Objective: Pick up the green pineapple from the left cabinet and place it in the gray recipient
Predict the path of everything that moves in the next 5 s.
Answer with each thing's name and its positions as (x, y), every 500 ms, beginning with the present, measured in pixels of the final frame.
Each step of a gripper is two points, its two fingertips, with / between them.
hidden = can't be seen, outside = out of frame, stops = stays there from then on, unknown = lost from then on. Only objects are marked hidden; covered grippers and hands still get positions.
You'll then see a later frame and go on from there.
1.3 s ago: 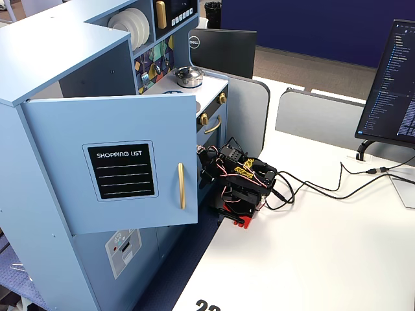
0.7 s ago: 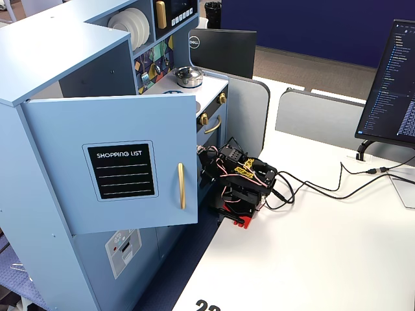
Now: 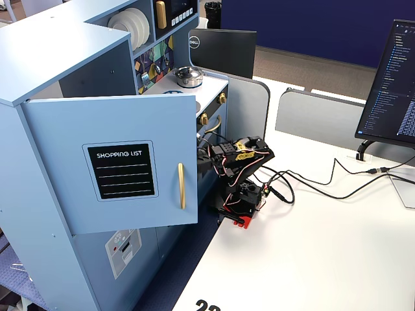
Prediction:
black robot gripper: (167, 170)/(171, 179) (148, 156)/(150, 174) (139, 164)/(140, 174) (150, 141)/(149, 150) (160, 118)/(158, 127) (165, 97)/(161, 105) (163, 94)/(157, 103) (167, 121)/(160, 130) (176, 154)/(174, 160) (185, 187)/(187, 190) (186, 187)/(188, 190)

